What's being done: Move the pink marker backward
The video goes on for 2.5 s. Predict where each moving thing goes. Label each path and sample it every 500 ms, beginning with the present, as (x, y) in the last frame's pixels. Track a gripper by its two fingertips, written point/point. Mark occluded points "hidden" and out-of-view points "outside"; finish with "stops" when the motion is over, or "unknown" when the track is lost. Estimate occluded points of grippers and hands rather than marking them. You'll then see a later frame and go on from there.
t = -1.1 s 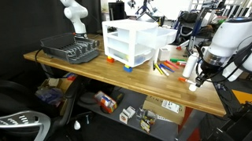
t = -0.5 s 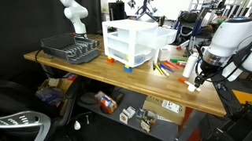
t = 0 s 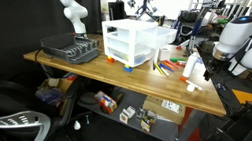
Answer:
gripper: (215, 73)/(207, 80) (218, 67)/(206, 75) (208, 63)/(196, 71) (196, 61)/(185, 68) (189, 63)/(178, 72) (184, 64)/(173, 73)

